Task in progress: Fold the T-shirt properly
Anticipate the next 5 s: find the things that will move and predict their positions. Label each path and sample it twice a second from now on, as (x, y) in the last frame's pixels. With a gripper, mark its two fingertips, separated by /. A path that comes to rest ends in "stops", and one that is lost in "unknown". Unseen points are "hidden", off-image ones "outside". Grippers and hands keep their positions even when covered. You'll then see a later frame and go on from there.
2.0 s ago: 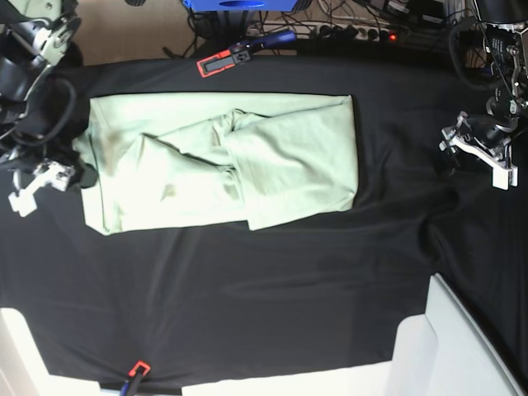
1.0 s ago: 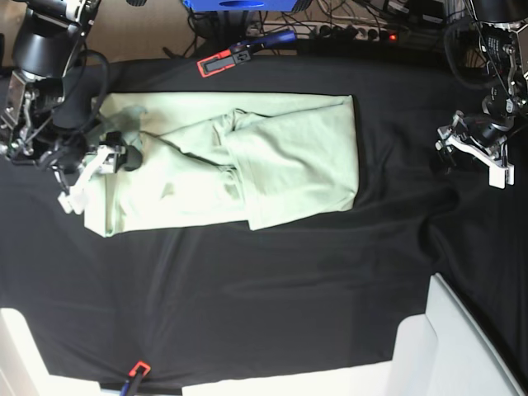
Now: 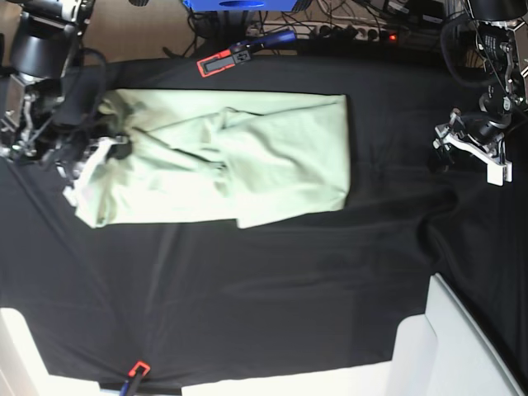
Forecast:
pale green T-shirt: (214, 157) (167, 161) (165, 165) (177, 164) (189, 162) (196, 161) (198, 161) (200, 161) (202, 161) (209, 164) (210, 165)
robot's right gripper: (125, 145)/(123, 145) (68, 159)/(65, 159) (75, 175)/(72, 174) (128, 172)/(124, 171) (173, 168)/(168, 167) (180, 157)/(176, 156) (192, 157)/(188, 157) (211, 155)/(207, 155) (264, 129)/(226, 139) (238, 175)/(197, 177) (190, 155)/(189, 155)

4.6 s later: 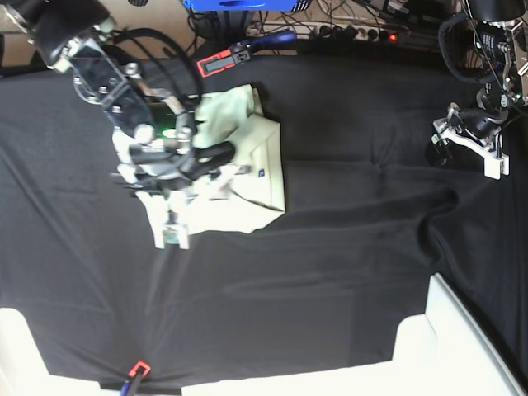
robot's left gripper: (447, 151)/(428, 157) (447, 151)/(430, 156) (440, 153)/(436, 154) (409, 154)/(395, 154) (351, 178)/(318, 166) (280, 163)/(250, 153) (249, 158)/(220, 152) (236, 160)/(206, 154) (277, 163)/(248, 159) (301, 164)/(272, 174) (266, 166)/(234, 171)
robot's right gripper: (213, 189)/(175, 188) (191, 153)/(189, 153) (178, 132)/(176, 132) (170, 149)/(167, 149) (137, 167)/(124, 162) (136, 167)/(122, 163) (136, 163)/(123, 159) (124, 161)/(111, 156) (118, 157)/(105, 152) stops

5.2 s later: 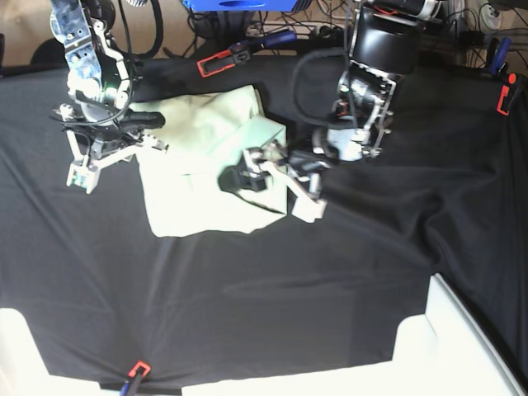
pale green T-shirt: (210, 165) (208, 164) (208, 165) (227, 182) (237, 198) (212, 193) (192, 185) (189, 182) (194, 186) (192, 197) (192, 198)
robot's left gripper: (253, 170)/(220, 176) (226, 167)/(193, 165) (219, 156)/(215, 156) (257, 194)/(253, 193) (252, 217)/(249, 213) (225, 219)/(224, 214) (200, 209)/(201, 204) (188, 208)/(189, 203) (197, 216)/(199, 209) (208, 251)/(210, 220) (215, 279)/(215, 242)
robot's right gripper: (120, 157)/(107, 152) (118, 157)/(106, 152) (118, 157)/(106, 152) (117, 158)/(104, 152) (117, 160)/(104, 155) (116, 159)/(104, 154) (108, 161)/(96, 156) stops

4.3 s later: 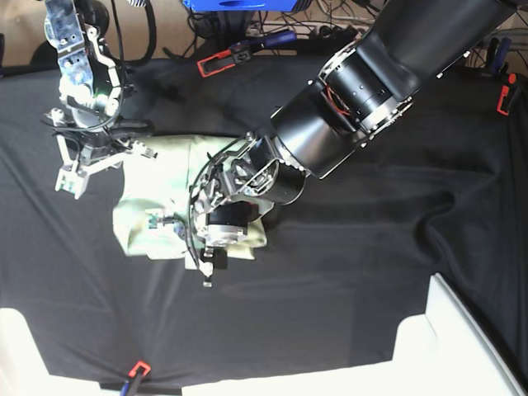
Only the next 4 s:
robot's left gripper: (208, 249)/(210, 217) (217, 276)/(218, 244) (211, 317)/(201, 296) (232, 228)/(232, 228) (279, 205)/(278, 205) (398, 121)/(398, 121) (406, 20)/(406, 20) (327, 3)/(327, 3) (318, 17)/(318, 17)
robot's right gripper: (110, 163)/(97, 158) (110, 163)/(98, 157) (112, 162)/(99, 157) (157, 156)/(156, 157) (129, 161)/(127, 161) (121, 77)/(120, 78) (97, 11)/(96, 11) outside outside

